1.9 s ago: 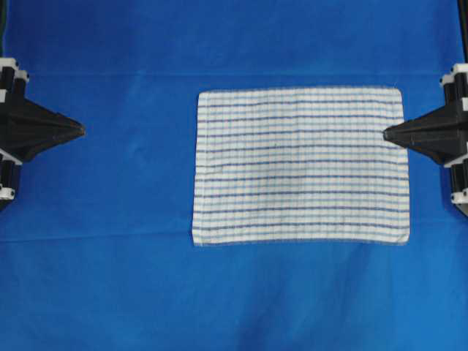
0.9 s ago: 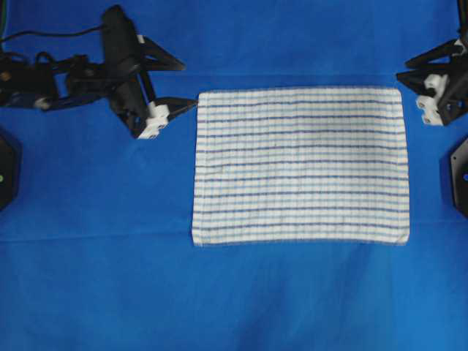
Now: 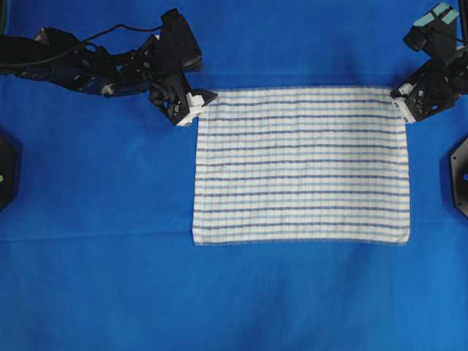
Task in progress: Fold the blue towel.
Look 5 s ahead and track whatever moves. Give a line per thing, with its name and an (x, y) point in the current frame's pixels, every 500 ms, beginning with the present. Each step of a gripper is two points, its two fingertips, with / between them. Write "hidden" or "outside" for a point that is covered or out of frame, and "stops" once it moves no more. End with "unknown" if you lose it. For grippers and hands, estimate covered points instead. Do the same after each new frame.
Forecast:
blue-striped white towel: (301, 165) (301, 162) (302, 161) (301, 162) (301, 181) (301, 196) stops
robot's left gripper: (202, 67)/(217, 99) (207, 90)/(209, 93) (208, 87)/(209, 91) (209, 86)/(211, 90) (206, 131)/(207, 136) (204, 187)/(203, 192) (203, 208)/(202, 213) (206, 206)/(205, 216) (203, 159)/(203, 206) (198, 123)/(205, 167) (202, 136)/(208, 177)
robot's right gripper: (389, 98)/(416, 75) (396, 91)/(406, 82) (398, 79)/(408, 70) (403, 88)/(414, 79) (404, 135)/(412, 124) (410, 189)/(416, 176) (407, 217)/(412, 203) (403, 223)/(411, 201) (404, 209)/(418, 171) (400, 169)/(421, 133) (389, 176)/(409, 143)

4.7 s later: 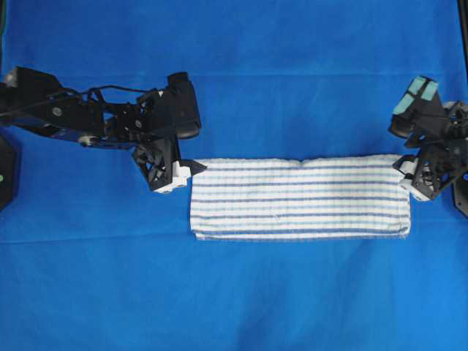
blue-striped white towel: (301, 198) (299, 194) (297, 190) (298, 180) (306, 146) (301, 143) (295, 138) (289, 133) (330, 130) (303, 139) (278, 142)
robot's left gripper: (200, 129)/(207, 172) (204, 137)/(210, 176) (203, 162)/(204, 166) (199, 154)/(200, 158) (200, 143)/(201, 148) (224, 187)/(224, 192) (251, 243)/(250, 248) (284, 247)/(283, 252) (330, 232)/(329, 237) (285, 226)/(285, 231) (256, 226)/(256, 230)
robot's right gripper: (392, 174)/(412, 139) (387, 176)/(407, 143) (391, 167)/(399, 154) (398, 146)/(407, 132) (409, 135)/(418, 121) (381, 95)/(391, 81) (316, 43)/(327, 28) (289, 28)/(299, 13) (335, 25)/(347, 11) (280, 32)/(290, 19) (259, 41)/(269, 28)

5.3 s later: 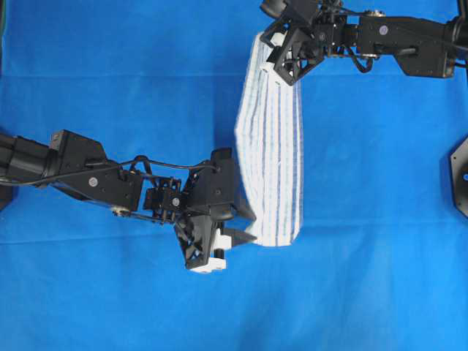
blue-striped white towel: (271, 143) (260, 143) (260, 143) (260, 143) (260, 143) (260, 142) (260, 142) (260, 141) (260, 138) (260, 144) (260, 169)
robot's left gripper: (256, 217)/(256, 239) (229, 187)/(229, 225) (179, 87)/(183, 127) (166, 66)/(174, 106) (203, 31)/(222, 70) (219, 31)/(240, 63) (225, 36)/(235, 50) (231, 45)/(233, 48) (230, 29)/(233, 33) (231, 54)/(233, 58) (231, 130)/(232, 134)
robot's right gripper: (258, 43)/(268, 29) (262, 45)/(282, 9) (303, 78)/(318, 38) (317, 85)/(332, 45) (301, 47)/(326, 14) (288, 53)/(311, 25) (289, 53)/(299, 41) (289, 53)/(298, 42) (291, 41)/(301, 29) (293, 65)/(302, 51) (296, 137)/(302, 121)

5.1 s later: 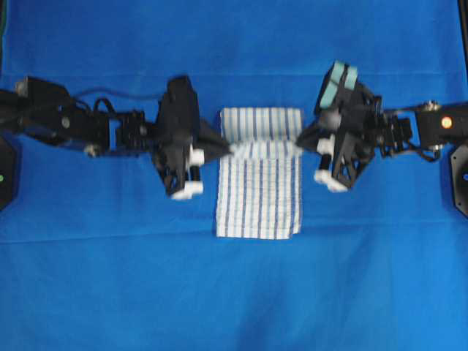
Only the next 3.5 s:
blue-striped white towel: (260, 173) (260, 184) stops
robot's left gripper: (232, 146)/(233, 151) (227, 201)/(227, 207) (227, 206)/(226, 211) (226, 187)/(225, 229) (209, 170)/(207, 210) (134, 125)/(130, 171) (78, 108)/(78, 153) (70, 107)/(71, 150)
robot's right gripper: (296, 150)/(301, 134) (298, 202)/(302, 184) (297, 208)/(301, 191) (290, 226)/(299, 185) (297, 209)/(307, 164) (361, 170)/(369, 120) (401, 167)/(405, 118) (399, 168)/(403, 120)

